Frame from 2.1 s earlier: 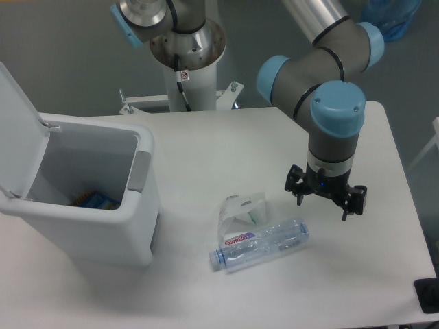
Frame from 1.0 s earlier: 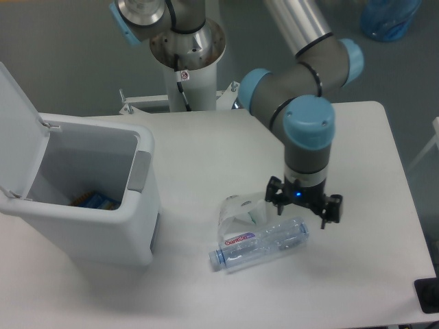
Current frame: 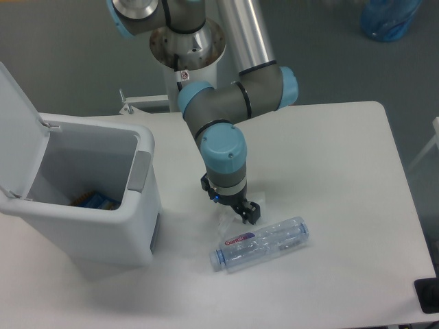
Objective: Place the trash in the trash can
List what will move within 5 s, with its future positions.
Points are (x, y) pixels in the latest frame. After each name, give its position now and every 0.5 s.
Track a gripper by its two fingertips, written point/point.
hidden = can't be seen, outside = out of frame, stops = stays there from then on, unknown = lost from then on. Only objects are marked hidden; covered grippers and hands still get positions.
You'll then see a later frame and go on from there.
crumpled translucent plastic wrapper: (241, 213) (241, 207) (241, 201) (232, 202) (213, 202) (167, 188) (112, 171) (112, 191) (118, 198) stops
gripper: (248, 219)/(220, 198) (230, 209)/(230, 209) (229, 209)/(229, 209) (217, 206)/(217, 206) (198, 208)/(198, 208) (141, 166)/(141, 166) (85, 165)/(85, 165) (111, 176)/(66, 143) (182, 196)/(135, 168) (259, 237)/(216, 215) (279, 251)/(240, 228)

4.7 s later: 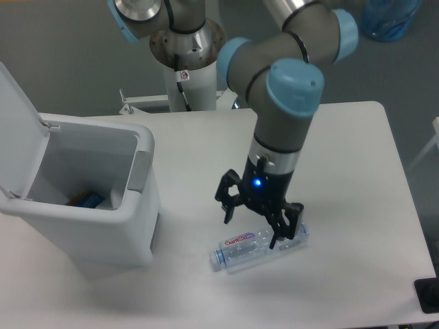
clear plastic water bottle: (260, 245) (260, 245) (260, 245) (260, 245) (258, 243) (256, 239) (260, 249) (237, 253) (189, 222) (142, 187) (86, 167)
gripper: (274, 245)/(233, 222) (276, 256)/(240, 233) (254, 261)/(224, 235) (246, 262)/(222, 233) (246, 268)/(224, 240) (235, 259)/(232, 256) (246, 272)/(243, 269) (225, 276)/(220, 273) (171, 246)/(164, 240) (133, 201)/(125, 193) (67, 171)/(58, 160)

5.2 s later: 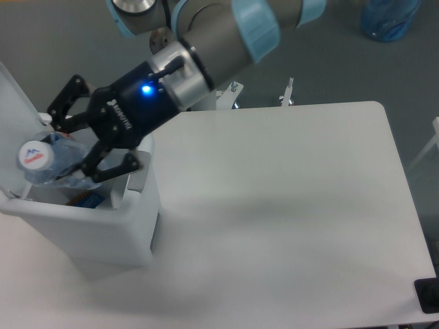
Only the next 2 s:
clear plastic water bottle: (67, 163) (56, 162) (86, 182) (80, 180) (80, 180)
gripper: (48, 173)/(40, 161) (34, 169)/(22, 147) (70, 181)/(40, 130) (178, 172)/(134, 129) (294, 195)/(239, 170)

